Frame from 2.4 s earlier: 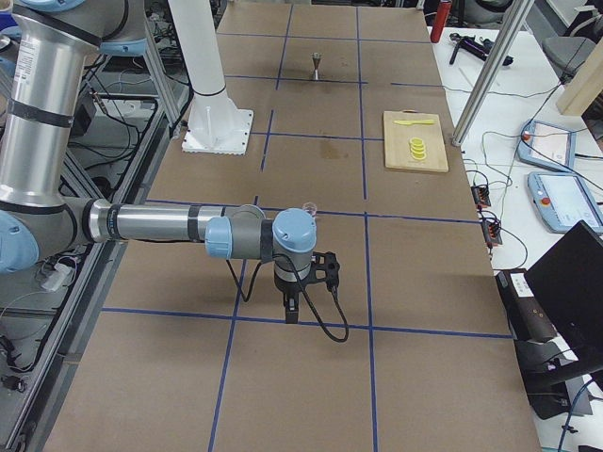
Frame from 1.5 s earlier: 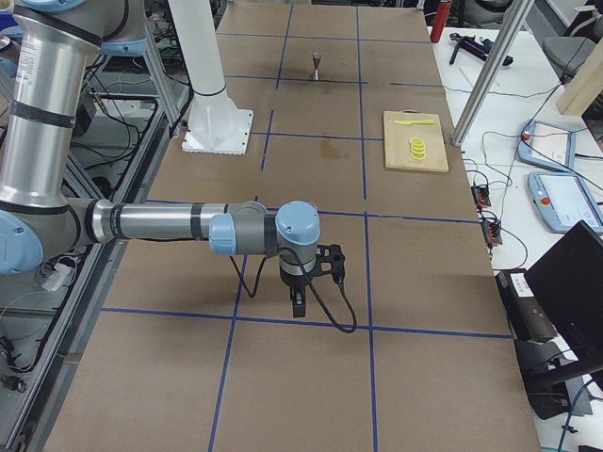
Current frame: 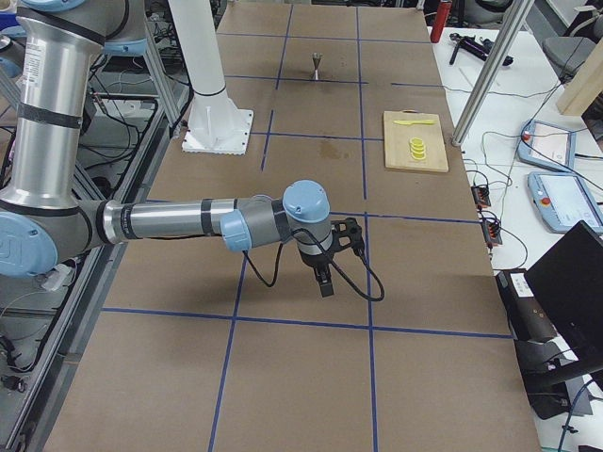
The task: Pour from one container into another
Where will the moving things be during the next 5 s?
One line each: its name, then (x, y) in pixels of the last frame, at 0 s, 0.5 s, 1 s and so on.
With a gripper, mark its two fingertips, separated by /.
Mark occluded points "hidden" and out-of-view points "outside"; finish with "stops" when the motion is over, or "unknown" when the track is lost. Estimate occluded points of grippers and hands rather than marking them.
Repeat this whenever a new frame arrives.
robot's left gripper: (351, 7)/(344, 13) (345, 31)/(340, 36) (335, 40)/(331, 46) (327, 46)/(323, 53) (319, 54)/(316, 62) (315, 60)/(312, 69) (314, 67)/(311, 75) (315, 71)/(313, 76) stops

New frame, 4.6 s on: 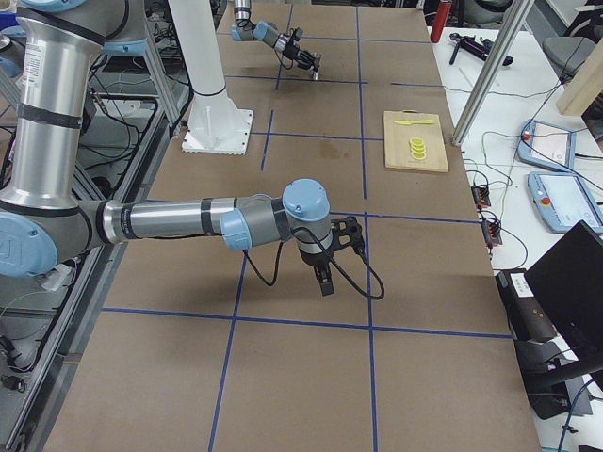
metal jigger: (317, 67) (317, 65) (317, 64) (316, 61) (314, 56) (315, 60) (317, 65) (320, 71) (326, 85) (327, 96) (327, 103)
robot's left gripper: (315, 72)/(313, 76) (314, 73)/(313, 76) (314, 73)/(313, 75) (315, 66)/(314, 68) (312, 63)/(310, 65) (310, 63)/(307, 65) (310, 63)/(306, 64) (318, 80)/(313, 81) (329, 97)/(324, 97) (330, 109)/(325, 109) (326, 113)/(321, 114)
robot's right gripper: (319, 260)/(327, 291) (319, 261)/(327, 291) (319, 260)/(328, 291) (320, 260)/(328, 291) (320, 260)/(328, 290) (320, 260)/(329, 290) (320, 259)/(329, 289) (323, 256)/(331, 287) (327, 243)/(333, 273) (322, 209)/(325, 236) (312, 180)/(313, 204)

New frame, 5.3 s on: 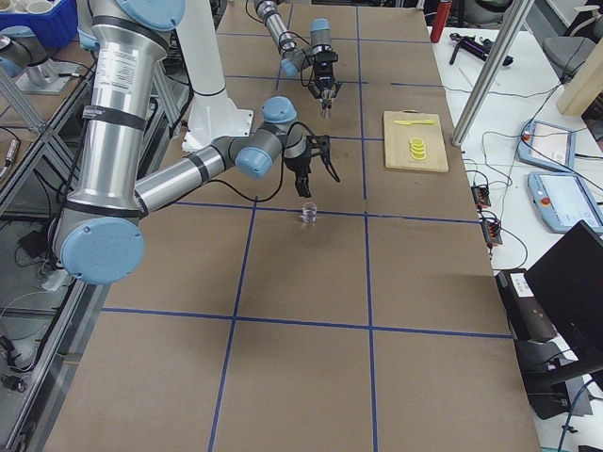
small clear glass cup: (309, 214) (309, 214) (309, 214) (309, 214) (309, 214) (309, 214) (309, 214) (309, 211) (310, 204) (311, 196) (314, 184)
robot's right gripper: (309, 175)/(309, 197) (303, 181)/(304, 202) (299, 184)/(300, 204) (304, 190)/(305, 209) (308, 195)/(308, 215) (309, 201)/(309, 219) (310, 208)/(309, 225) (312, 212)/(311, 223) (313, 208)/(312, 218) (312, 201)/(313, 210) (314, 188)/(317, 195)

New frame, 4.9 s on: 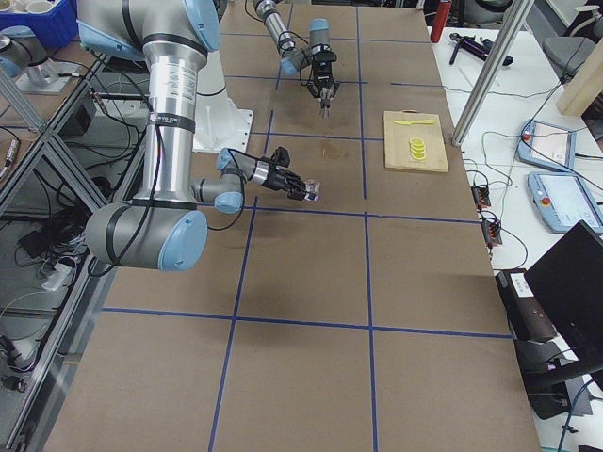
small clear glass cup: (312, 190) (319, 169) (320, 146) (322, 123) (323, 106) (325, 100) (327, 98) (329, 95) stops
robot's right gripper: (313, 190)/(315, 198) (319, 170)/(323, 177) (319, 147)/(324, 154) (320, 119)/(326, 124) (320, 107)/(325, 111) (323, 105)/(329, 107) (326, 101)/(332, 102) (328, 101)/(334, 101) (329, 100)/(335, 98) (328, 99)/(334, 95) (328, 97)/(334, 92)

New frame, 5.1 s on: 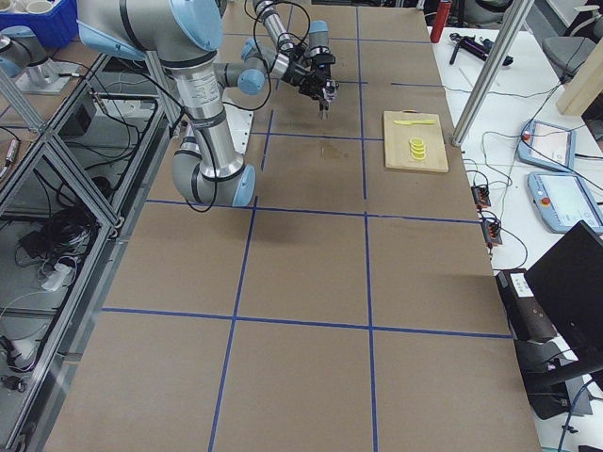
small clear glass cup: (331, 91) (331, 91) (331, 91) (331, 91) (331, 91) (330, 90) (330, 89) (330, 90) (331, 91) (332, 97) (333, 109)
robot's right gripper: (329, 98)/(335, 92) (329, 98)/(335, 92) (329, 98)/(335, 91) (329, 98)/(335, 91) (329, 99)/(335, 91) (328, 99)/(334, 91) (328, 98)/(334, 90) (327, 91)/(333, 86) (326, 93)/(332, 93) (331, 99)/(337, 101) (332, 111)/(338, 115)

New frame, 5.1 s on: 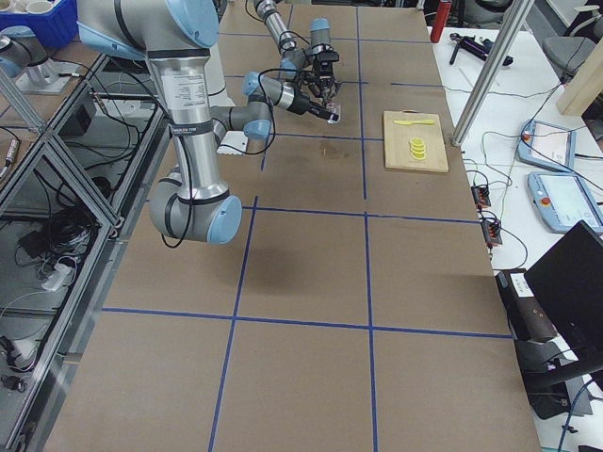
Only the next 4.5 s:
metal jigger: (327, 102) (328, 89) (329, 76) (330, 67) (332, 58) (331, 52) (324, 55) (319, 57) (316, 59) (314, 60)
robot's left gripper: (326, 113)/(321, 113) (330, 104)/(325, 104) (329, 87)/(324, 87) (329, 70)/(325, 71) (334, 58)/(331, 60) (329, 61)/(327, 63) (322, 62)/(320, 64) (315, 65)/(314, 66) stops

